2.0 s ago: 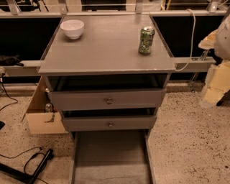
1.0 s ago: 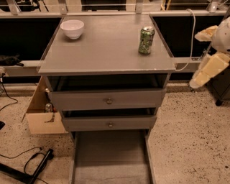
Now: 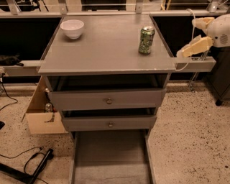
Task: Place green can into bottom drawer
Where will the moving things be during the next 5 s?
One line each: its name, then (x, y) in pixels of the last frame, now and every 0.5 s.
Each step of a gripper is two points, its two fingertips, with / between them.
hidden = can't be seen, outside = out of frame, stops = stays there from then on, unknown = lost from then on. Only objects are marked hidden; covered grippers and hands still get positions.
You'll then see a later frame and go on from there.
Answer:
green can: (146, 40) (146, 40) (146, 40) (146, 40) (146, 40) (146, 40) (146, 40) (146, 38) (147, 33) (162, 22) (174, 40)
robot gripper: (179, 55)/(193, 22) (176, 55)/(189, 24) (169, 53)/(182, 25) (151, 50)/(164, 27) (143, 49)/(156, 28) (138, 45)/(149, 28) (139, 38)/(144, 29) (138, 36)/(144, 27) (138, 33)/(143, 22) (150, 23)/(157, 9) (162, 42)/(168, 26)

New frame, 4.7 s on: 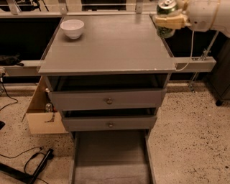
green can: (167, 18) (177, 51) (176, 69) (168, 81) (161, 93) (156, 103) (151, 114) (148, 120) (144, 122) (138, 133) (135, 143)
robot gripper: (155, 20)/(162, 4) (165, 53)/(171, 36) (165, 72)/(169, 55) (159, 84)/(162, 68) (152, 95)/(156, 81) (148, 106)/(151, 92) (143, 116)/(146, 103) (141, 123)/(143, 110) (137, 125)/(140, 112) (131, 136)/(133, 124) (129, 146)/(130, 134)

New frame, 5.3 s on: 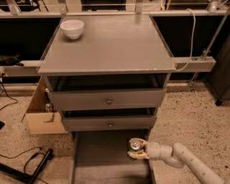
green can: (134, 149) (130, 150) (125, 154) (121, 158) (121, 158) (120, 160) (114, 171) (113, 171) (113, 171) (113, 171) (115, 172)
robot gripper: (128, 153)/(130, 141) (124, 154)/(125, 142) (119, 160)/(120, 148) (115, 164)/(116, 152) (115, 164)/(116, 152) (116, 167)/(115, 151) (122, 175)/(118, 143) stops

